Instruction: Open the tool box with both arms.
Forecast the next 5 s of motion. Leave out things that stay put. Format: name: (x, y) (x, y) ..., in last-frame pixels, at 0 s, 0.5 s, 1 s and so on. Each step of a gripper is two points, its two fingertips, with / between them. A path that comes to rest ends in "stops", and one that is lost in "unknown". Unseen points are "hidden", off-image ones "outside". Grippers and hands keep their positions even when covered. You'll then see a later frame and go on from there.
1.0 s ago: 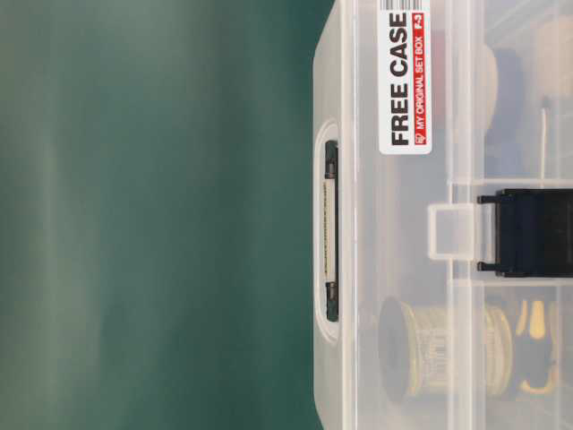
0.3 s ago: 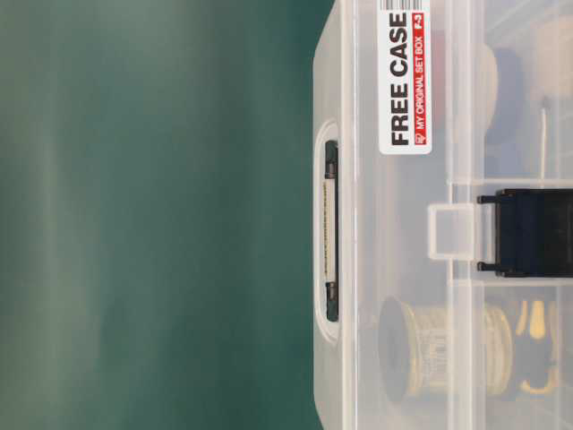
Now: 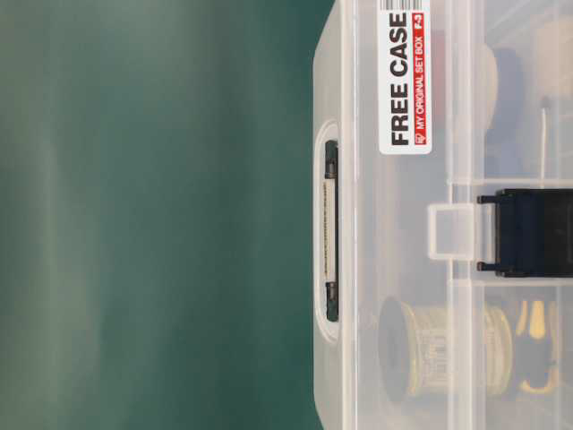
translucent plastic toolbox lid: (385, 231) (385, 231) (374, 231) (355, 231) (337, 231) (317, 231) (300, 230) (286, 230) (278, 229) (279, 229) (284, 230)
left gripper: outside outside outside outside outside outside outside (238, 21)/(249, 16) (237, 30)/(248, 25) (240, 42)/(251, 39) (250, 54)/(261, 50)

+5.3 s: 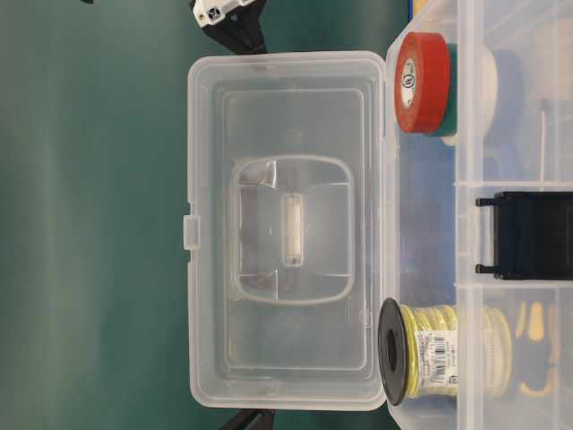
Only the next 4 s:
translucent plastic toolbox lid: (286, 230) (312, 230) stops
left gripper: (256, 60)/(266, 56) (266, 48)/(274, 44) (262, 17)/(272, 13) (282, 17)/(292, 11) (302, 16)/(312, 10) outside outside outside outside
right gripper: (261, 403)/(272, 406) (280, 418)/(290, 422) outside outside outside outside outside outside outside

